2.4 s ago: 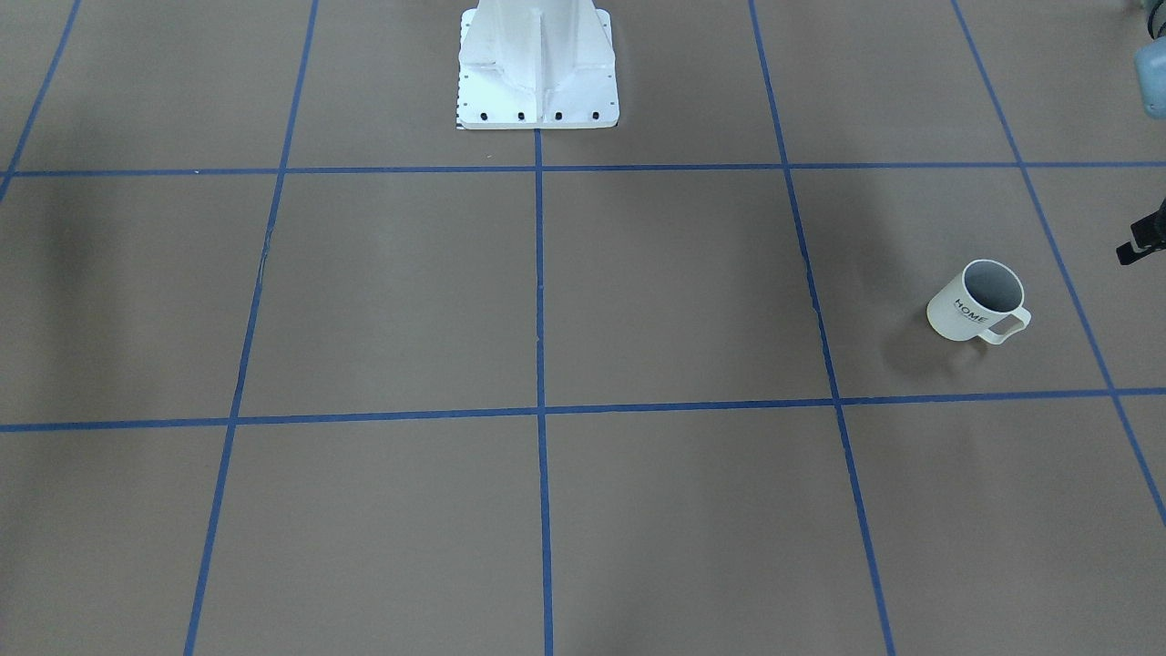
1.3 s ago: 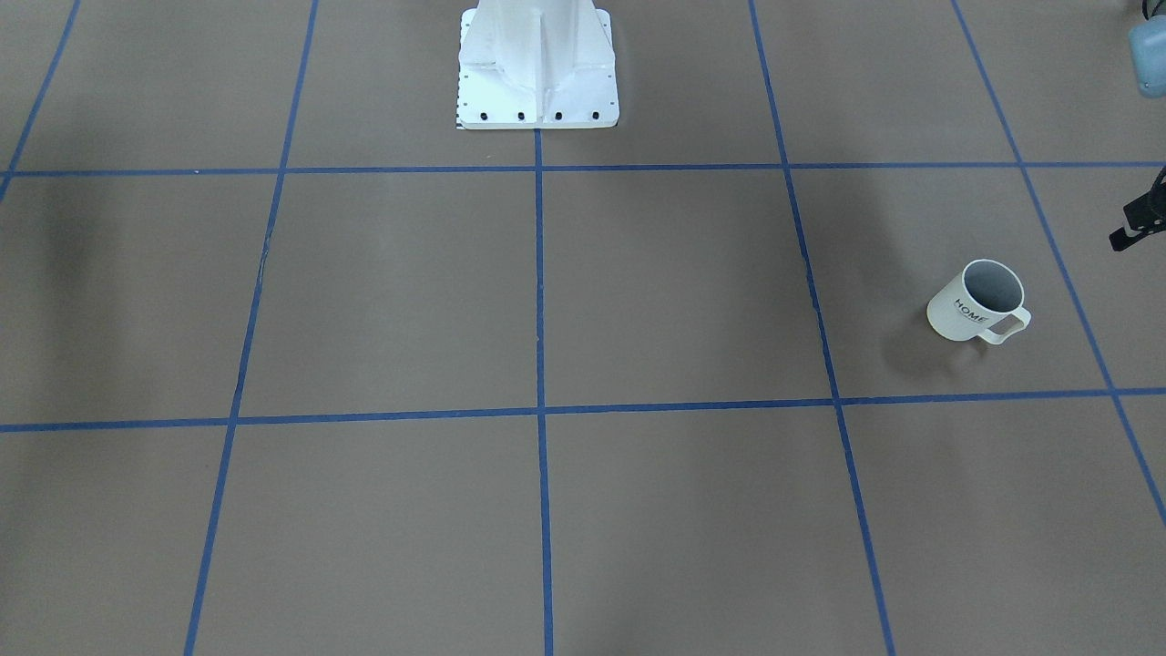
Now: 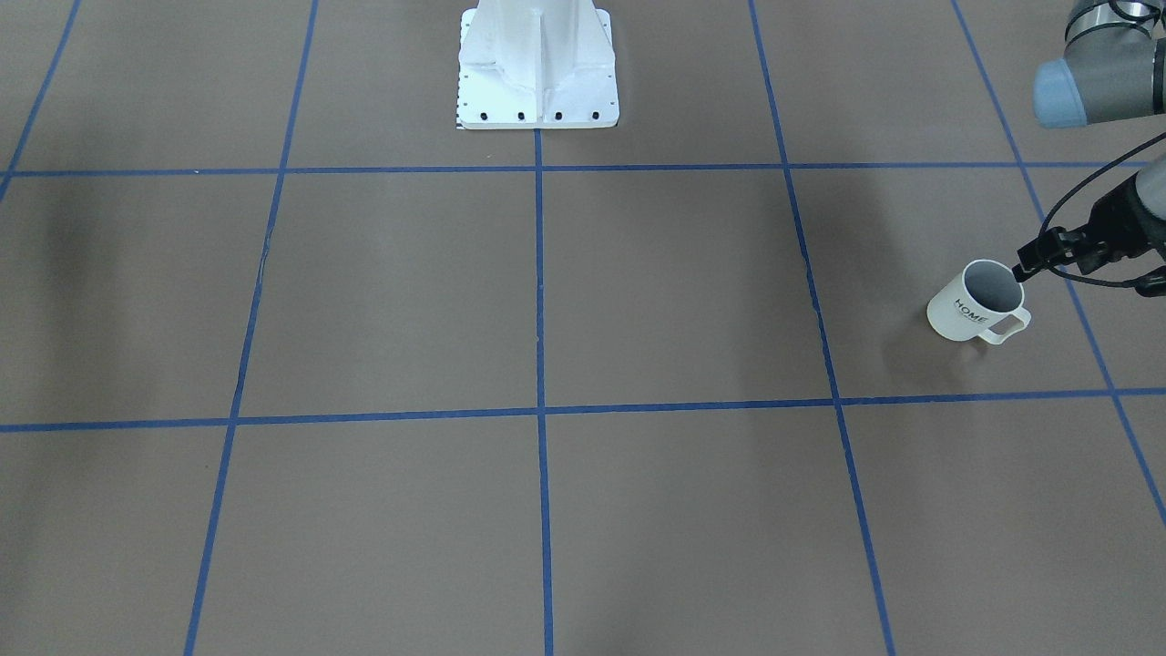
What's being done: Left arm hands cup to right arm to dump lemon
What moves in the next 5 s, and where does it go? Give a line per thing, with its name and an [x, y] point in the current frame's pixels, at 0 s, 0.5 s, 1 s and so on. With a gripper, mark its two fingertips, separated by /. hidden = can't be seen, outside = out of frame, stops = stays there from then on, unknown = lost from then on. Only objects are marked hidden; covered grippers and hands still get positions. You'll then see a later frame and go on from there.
white mug: [977, 302] [976, 302] [975, 302] [961, 291] [928, 263] [779, 259] [679, 280] [591, 306] [536, 316] [512, 311] [508, 293]
yellow-green lemon: hidden hidden hidden hidden hidden hidden hidden [548, 326] [536, 324] [512, 320] [507, 299]
robot's left gripper: [1072, 271]/[1013, 279] [1058, 289]/[1001, 295] [1029, 295]/[982, 297] [996, 295]/[993, 295] [960, 258]/[957, 258] [813, 255]/[811, 256] [668, 300]/[665, 301] [589, 320]/[586, 322] [568, 327]/[565, 328] [543, 313]/[539, 314] [537, 288]/[534, 289]
robot's right gripper: outside outside outside outside outside outside [161, 382]/[64, 422] [324, 360]/[238, 405] [438, 307]/[360, 346] [496, 255]/[423, 290] [504, 243]/[433, 280]

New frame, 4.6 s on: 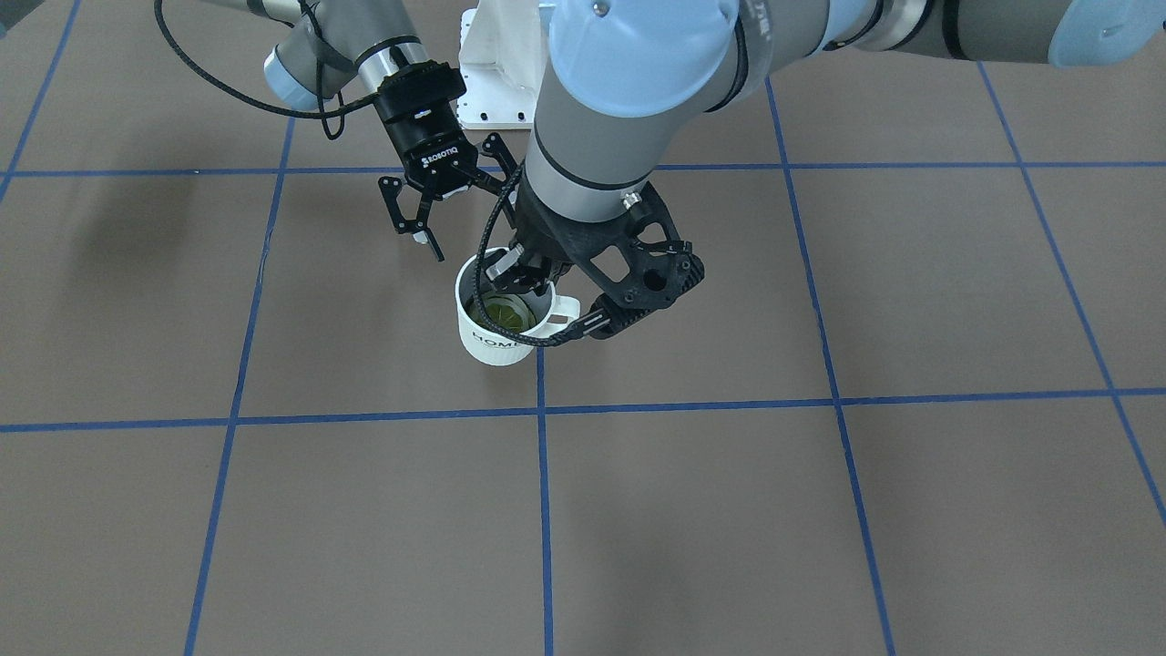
white mug: [507, 310] [508, 289] [509, 268] [510, 248] [506, 236] [502, 224] [499, 215] [498, 212] [495, 207] [491, 199] [488, 195]
yellow-green lemon: [507, 319] [507, 294] [507, 268] [507, 246] hidden hidden hidden hidden hidden hidden hidden
robot's left gripper: [539, 308]/[536, 310] [539, 280]/[536, 281] [543, 260]/[539, 260] [543, 254]/[540, 255] [541, 241]/[538, 241] [536, 227]/[533, 228] [528, 221]/[525, 221] [526, 218]/[523, 218] [524, 213]/[521, 213] [519, 203]/[516, 203] [515, 199]/[512, 199]
robot's right gripper: [501, 248]/[429, 284] [504, 243]/[433, 280] [513, 234]/[441, 272] [522, 215]/[446, 250] stops

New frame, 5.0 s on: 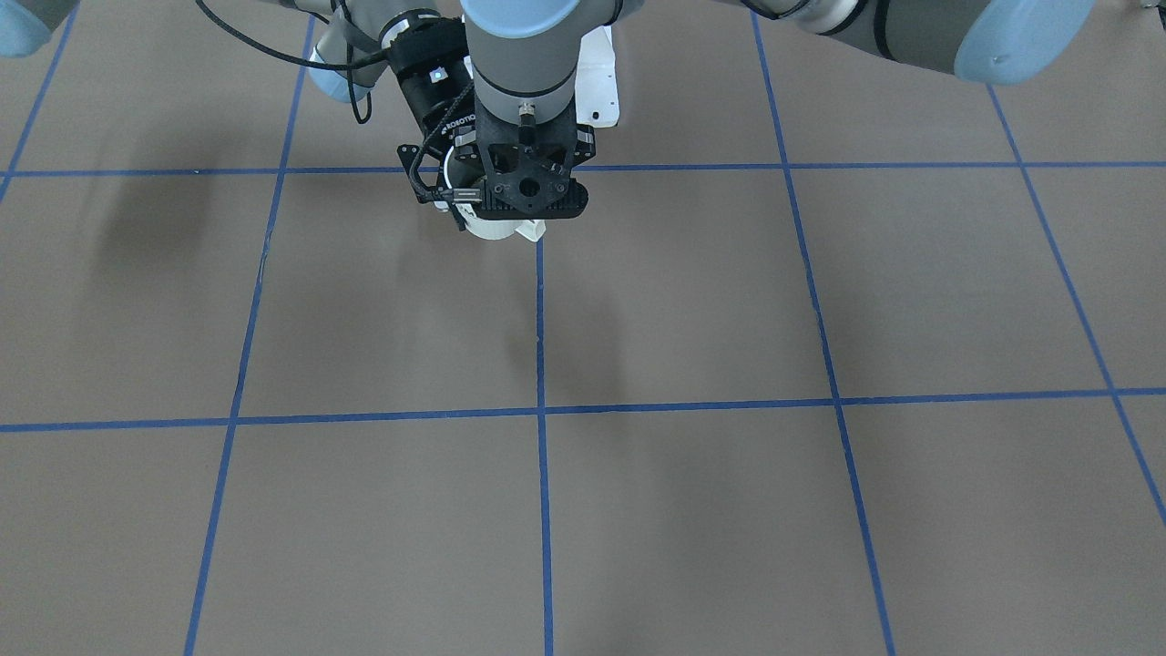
white mug: [488, 195] [488, 195] [450, 202] [381, 214] [293, 238] [149, 301] [40, 348] hidden hidden hidden hidden
robot's left gripper: [515, 199]/[511, 199] [513, 192]/[504, 192] [567, 163]/[483, 162] [617, 175]/[512, 179] [629, 188]/[525, 195] [634, 195]/[533, 203] [633, 195]/[533, 204] [633, 197]/[533, 206] [623, 194]/[525, 204] [613, 188]/[515, 200] [610, 188]/[512, 201]
robot's right gripper: [521, 214]/[449, 248] [517, 219]/[451, 250] [516, 208]/[450, 243] [454, 226]/[381, 258] [319, 297]/[234, 322] [150, 391]/[54, 416] [3, 419]/outside outside outside outside outside

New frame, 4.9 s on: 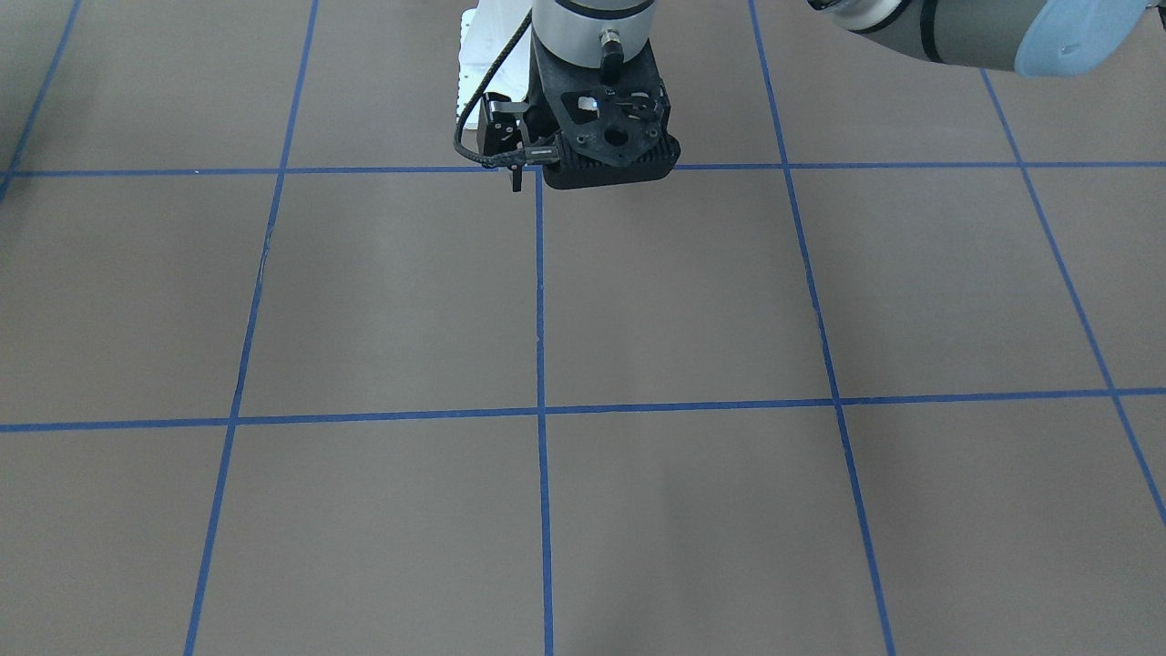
robot's left gripper: [610, 187]/[512, 200] [609, 188]/[511, 201] [605, 185]/[506, 198] [603, 183]/[503, 194] [610, 187]/[509, 199] [608, 185]/[506, 197] [608, 186]/[506, 198] [611, 190]/[509, 202] [615, 194]/[513, 207] [622, 200]/[520, 215] [634, 223]/[530, 240]

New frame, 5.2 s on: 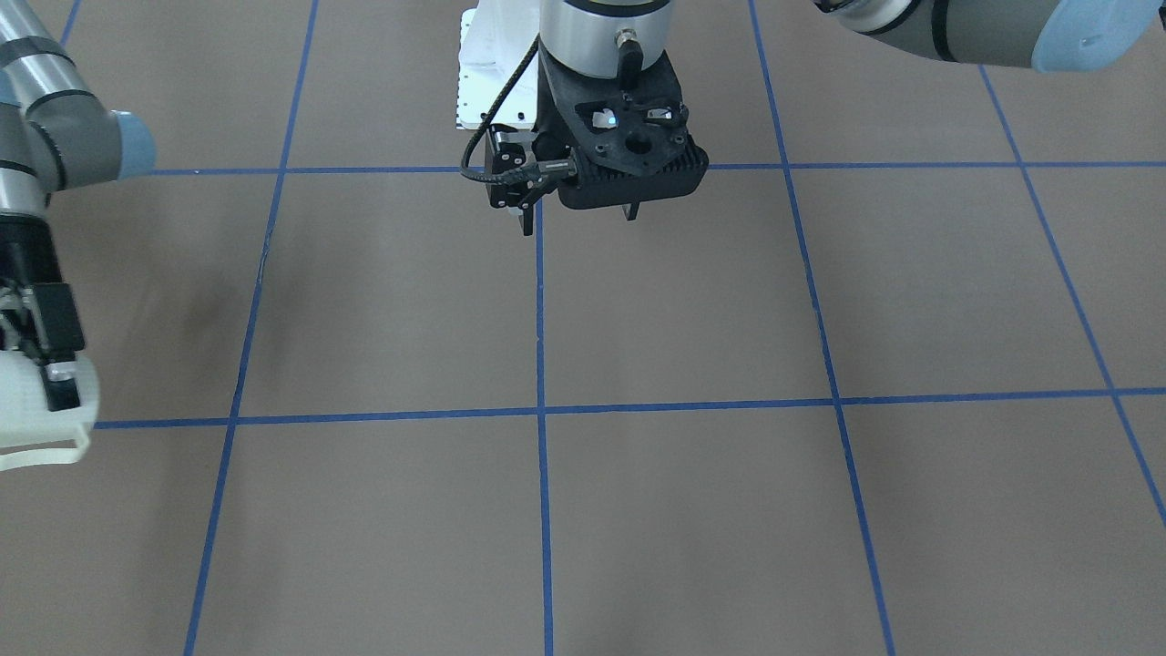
white mug: [22, 405] [227, 360] [424, 301] [475, 269] [485, 258] [487, 250] [489, 243] stops
robot's left gripper: [628, 231]/[528, 249] [610, 247]/[512, 263] [597, 222]/[496, 240] [590, 227]/[492, 249] [579, 223]/[486, 248] [555, 215]/[475, 236] [540, 214]/[475, 230] [532, 218]/[485, 230] [527, 218]/[490, 228] stops
robot's right gripper: outside [316, 424]/[241, 443] [462, 354]/[383, 368] [516, 308]/[440, 319] [524, 288]/[449, 298] [518, 283]/[442, 291] [518, 281]/[443, 289] [520, 275]/[445, 285] stops

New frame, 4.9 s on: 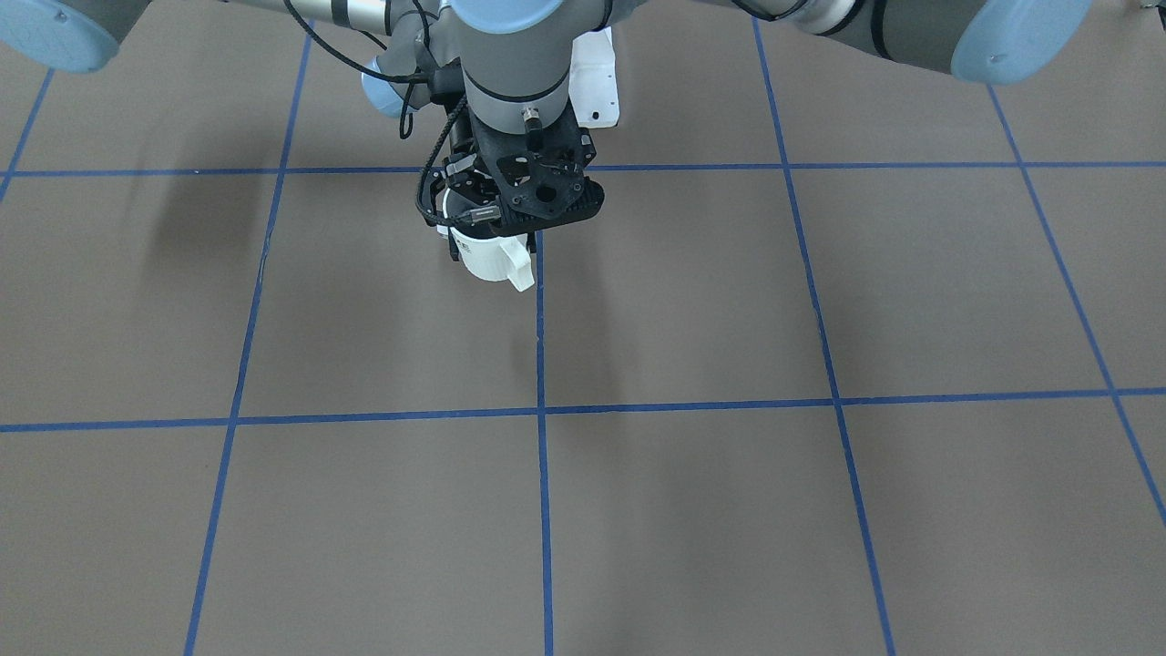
white mug: [490, 235] [490, 234] [487, 231] [489, 229] [528, 238] [567, 247] [667, 265] [822, 292] [912, 298] [941, 285] [964, 275]
robot's left gripper: [526, 219]/[496, 227] [518, 219]/[498, 224] [510, 217]/[507, 217] [507, 211]/[503, 212] [505, 202]/[501, 203] [556, 220]/[552, 221] [728, 242]/[725, 242] [879, 281]/[876, 281] [982, 285]/[979, 285] [1005, 267]/[1003, 267] [1006, 267]/[1004, 267]
robot's right gripper: [519, 271]/[445, 281] [520, 269]/[446, 280] [521, 268]/[445, 279] [518, 271]/[436, 282] [511, 283]/[433, 292] [490, 313]/[412, 325] [455, 346]/[372, 365] [347, 429]/[259, 454] [186, 484]/[90, 511] [48, 473]/outside [14, 441]/outside

